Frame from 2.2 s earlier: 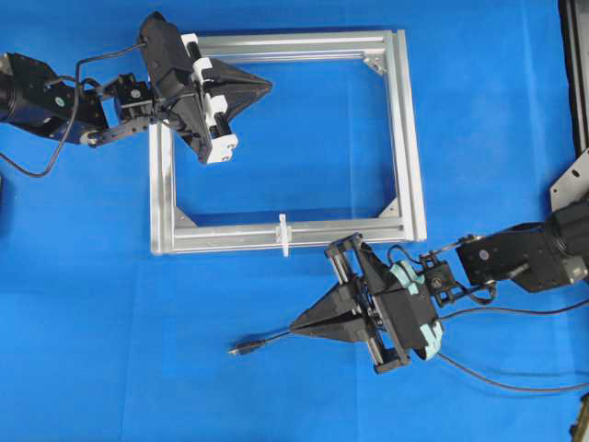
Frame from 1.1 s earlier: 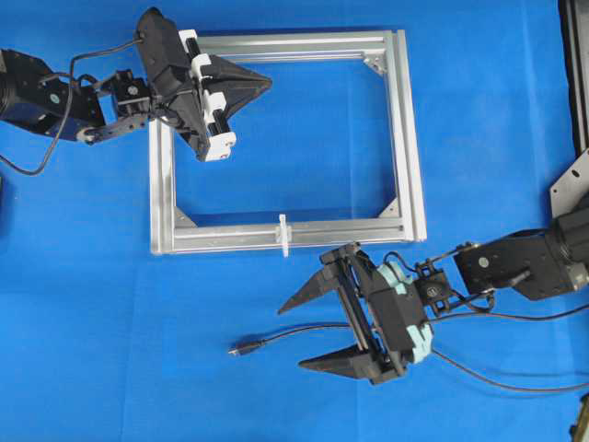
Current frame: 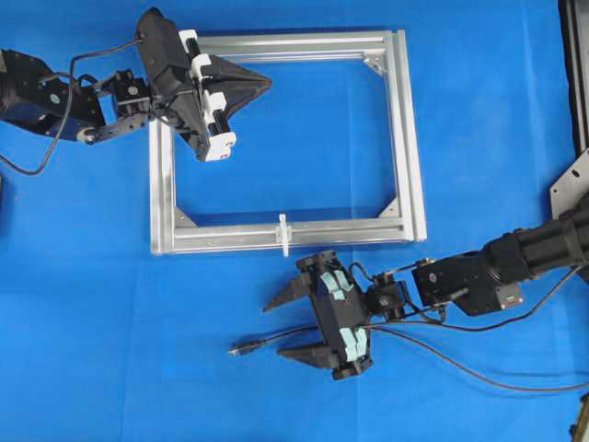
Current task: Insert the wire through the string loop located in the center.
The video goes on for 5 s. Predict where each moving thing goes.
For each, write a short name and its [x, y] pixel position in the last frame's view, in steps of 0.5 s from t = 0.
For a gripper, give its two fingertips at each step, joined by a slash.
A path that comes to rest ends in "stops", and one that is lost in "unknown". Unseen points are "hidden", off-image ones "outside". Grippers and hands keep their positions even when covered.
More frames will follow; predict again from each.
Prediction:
black wire with plug: [411, 341] [410, 334] [411, 333] [412, 331] [412, 330] [412, 330] [422, 324] [435, 317] [459, 295] [455, 263] [456, 255]
robot's right gripper: [276, 358]/[265, 313] [270, 337]/[269, 335] [270, 337]/[270, 335] [275, 335]/[274, 333] [275, 336]/[274, 334] [275, 336]/[274, 334] [275, 336]/[274, 334] [312, 323]/[312, 322] [361, 307]/[360, 305] [349, 259]/[349, 258] [344, 231]/[344, 229]

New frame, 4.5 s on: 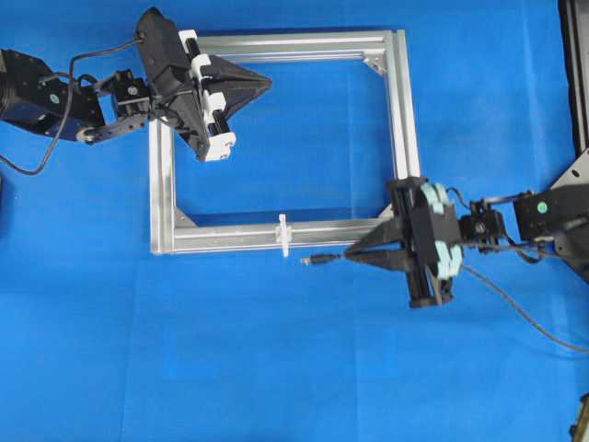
black wire with plug: [455, 263] [456, 255] [456, 250] [456, 250] [456, 250] [454, 250] [441, 255] [427, 263] stops
robot's left gripper: [267, 88]/[268, 92] [267, 88]/[268, 92] [267, 88]/[268, 92] [267, 88]/[269, 92] [267, 88]/[268, 92] [267, 88]/[268, 92] [267, 88]/[268, 92] [267, 88]/[268, 92] [267, 88]/[268, 92] [273, 152]/[274, 156] [266, 239]/[265, 244]
robot's right gripper: [349, 260]/[349, 258] [344, 231]/[344, 229] [344, 231]/[344, 230] [344, 231]/[344, 230] [344, 231]/[344, 230] [344, 231]/[344, 230] [319, 234]/[319, 232] [288, 236]/[288, 234] stops

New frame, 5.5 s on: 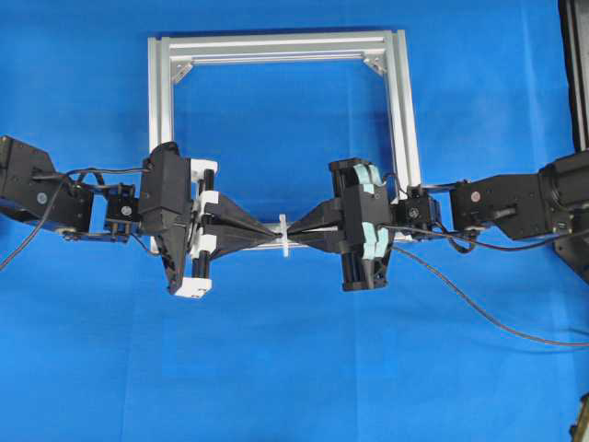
black wire with plug: [424, 264] [424, 264] [424, 264] [424, 264] [424, 264] [424, 264] [424, 264] [424, 265] [424, 265] [411, 270] [388, 279]
robot's left gripper: [265, 237]/[264, 243] [268, 211]/[264, 274] [265, 213]/[262, 275] [263, 217]/[260, 277] [263, 215]/[261, 275] [263, 215]/[261, 275] [263, 216]/[261, 275] [263, 233]/[262, 258] [263, 236]/[263, 245] [263, 236]/[263, 245] [231, 231]/[230, 241]
robot's right gripper: [288, 236]/[288, 235] [288, 236]/[288, 235] [288, 237]/[288, 235] [288, 236]/[288, 235] [288, 236]/[288, 235] [288, 237]/[288, 235] [288, 237]/[288, 235] [288, 237]/[288, 235] [289, 238]/[289, 236] [290, 263]/[288, 210] [294, 269]/[291, 208]

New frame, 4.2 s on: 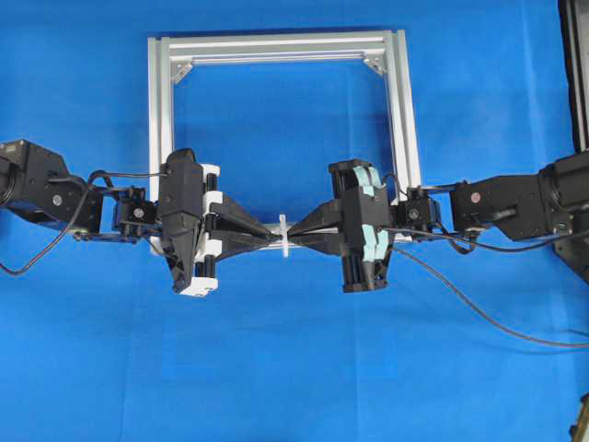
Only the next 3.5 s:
black wire with plug: [424, 265] [401, 274] [378, 283] [356, 292] stops
robot's left gripper: [263, 236]/[263, 245] [263, 236]/[263, 245] [199, 231]/[199, 241] [145, 230]/[144, 239] [136, 234]/[135, 243] [137, 210]/[129, 269] [143, 210]/[134, 270] [144, 205]/[134, 267]
robot's right gripper: [289, 240]/[289, 235] [291, 268]/[288, 207] [294, 269]/[291, 208] [296, 269]/[293, 208] [296, 269]/[293, 208] [296, 269]/[293, 208] [298, 266]/[295, 204] [314, 259]/[310, 192]

